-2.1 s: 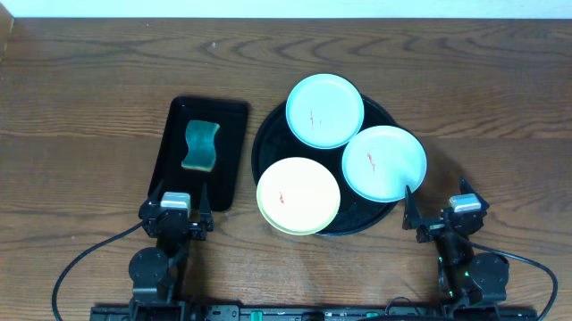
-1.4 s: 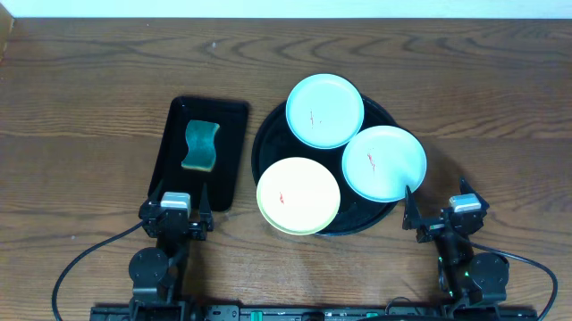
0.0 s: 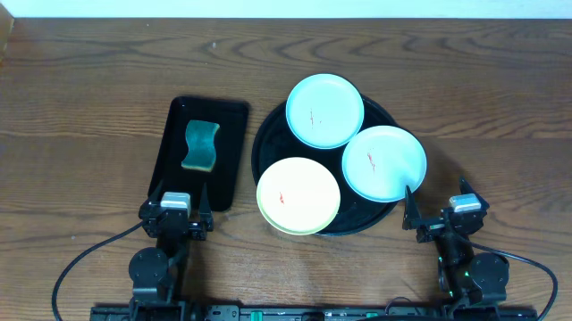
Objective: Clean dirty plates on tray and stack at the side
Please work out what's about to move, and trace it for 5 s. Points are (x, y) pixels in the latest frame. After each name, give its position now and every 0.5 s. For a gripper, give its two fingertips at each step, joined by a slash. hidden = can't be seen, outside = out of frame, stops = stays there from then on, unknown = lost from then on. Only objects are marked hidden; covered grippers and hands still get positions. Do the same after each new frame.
robot's left gripper: (166, 181)/(205, 185) (169, 183)/(207, 186) (160, 166)/(200, 168) (156, 151)/(197, 152) (162, 143)/(202, 144) (153, 155)/(189, 148) (149, 142)/(185, 135) (159, 147)/(192, 143) (180, 137)/(203, 140) (190, 143)/(207, 145) (201, 143)/(202, 143)
robot's right gripper: (408, 187)/(457, 179) (407, 187)/(456, 179) (407, 168)/(457, 155) (384, 136)/(426, 123) (341, 153)/(365, 149) (320, 177)/(338, 173) (324, 181)/(331, 179) (327, 183)/(327, 183) stops

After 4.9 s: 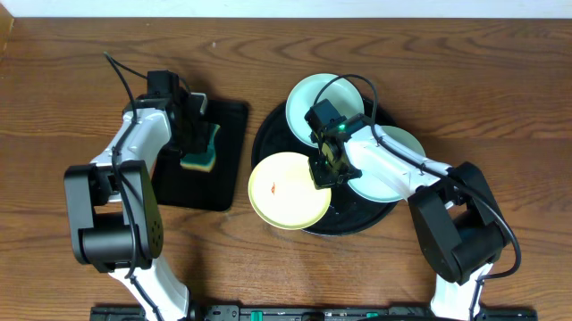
green and yellow sponge: (200, 145) (200, 145) (200, 145) (202, 146) (205, 146) (197, 143) (197, 147) (198, 152) (197, 153) (204, 158) (238, 155)
robot's left gripper: (200, 142)/(203, 143) (194, 131)/(195, 131) (184, 135)/(206, 136) (193, 147)/(215, 149) (206, 148)/(209, 149) (197, 142)/(200, 142) (191, 149)/(205, 150) (188, 153)/(209, 155) (191, 152)/(206, 153) (200, 158)/(203, 158) (241, 158)/(243, 158)

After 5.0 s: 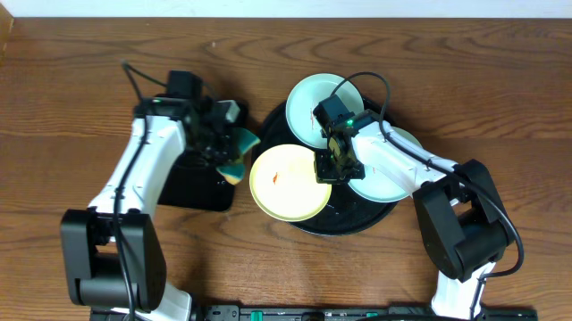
green and yellow sponge: (238, 155) (254, 170) (267, 182) (280, 185) (283, 177) (288, 180) (276, 171) (282, 182) (277, 173) (283, 183) (251, 159)
yellow plate: (290, 183) (290, 181) (291, 181) (292, 182) (289, 179) (289, 181) (288, 180) (290, 181) (288, 180) (292, 181) (302, 174)
robot's left gripper: (241, 158)/(243, 158) (266, 180)/(268, 180) (268, 188)/(270, 188) (294, 186)/(296, 186) (276, 176)/(278, 176) (289, 189)/(291, 189) (268, 170)/(270, 170) (294, 188)/(296, 188) (267, 173)/(269, 173) (294, 192)/(296, 192) (235, 135)/(237, 134)

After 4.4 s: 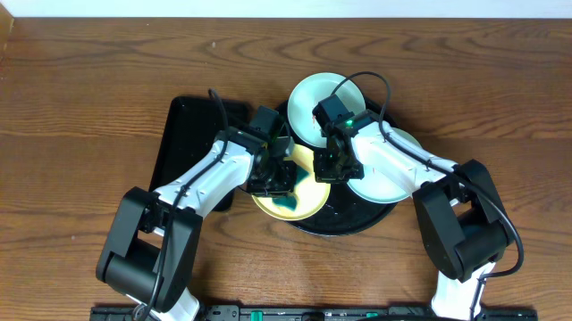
green and yellow sponge: (290, 188) (258, 164) (226, 139) (211, 130) stops
yellow plate: (290, 182) (300, 175) (310, 169) (317, 155) (322, 145) (361, 142) (423, 142) (484, 141) (481, 150) (478, 160) (476, 168)
robot's left gripper: (292, 192)/(294, 192) (250, 142)/(252, 142) (216, 129)/(218, 129) (213, 131)/(215, 130) stops
robot's right gripper: (329, 179)/(329, 179) (330, 181)/(330, 181) (349, 153)/(349, 153) (345, 148)/(345, 148) (354, 136)/(354, 136) (354, 146)/(354, 146) (446, 130)/(446, 130) (526, 163)/(526, 163) (511, 192)/(511, 192) (496, 195)/(508, 209) (454, 148)/(473, 157)

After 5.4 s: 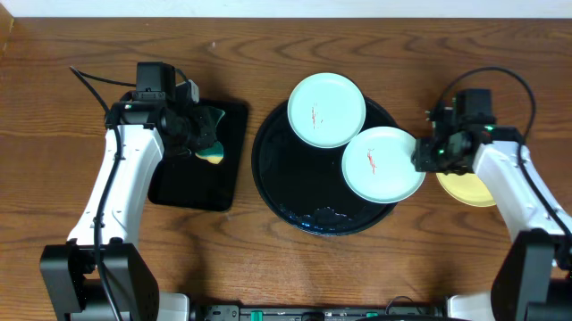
green and yellow sponge: (210, 135) (210, 135) (210, 135) (210, 135) (210, 136) (209, 141) (223, 148) (258, 160) (281, 172) (296, 185) (297, 187)
light blue plate: (384, 164) (379, 175) (375, 182) (373, 183) (361, 185) (332, 190) (315, 192) stops
robot's left gripper: (211, 136)/(214, 135) (211, 136)/(214, 136) (211, 136)/(214, 136) (211, 137)/(214, 136) (211, 137)/(214, 136) (211, 142)/(214, 141) (219, 147)/(222, 147) (261, 160)/(264, 160) (283, 174)/(285, 174) (300, 189)/(302, 189) (321, 201)/(323, 201)
robot's right gripper: (414, 159)/(432, 160) (420, 167)/(421, 167) (407, 177)/(414, 176) (410, 181)/(415, 181) (409, 188)/(409, 188) (359, 185)/(359, 185) (355, 199)/(355, 199) stops

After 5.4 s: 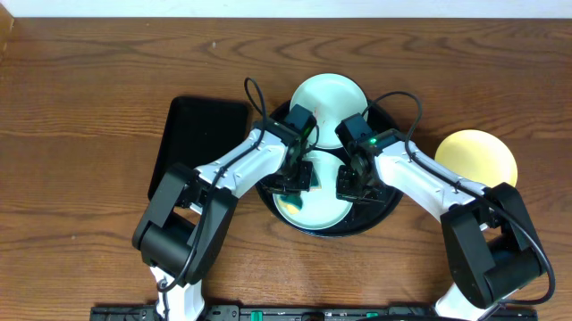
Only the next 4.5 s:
green and yellow sponge: (299, 189) (310, 201) (300, 184) (304, 191) (311, 189) (308, 183) (309, 184) (316, 190) (305, 179) (267, 150)
robot's left gripper: (295, 192)/(297, 193) (310, 209)/(312, 209) (298, 186)/(300, 186) (310, 202)/(312, 202) (305, 186)/(307, 186) (308, 192)/(311, 192) (303, 180)/(305, 180) (326, 206)/(328, 206) (307, 184)/(310, 184) (265, 163)/(268, 163)

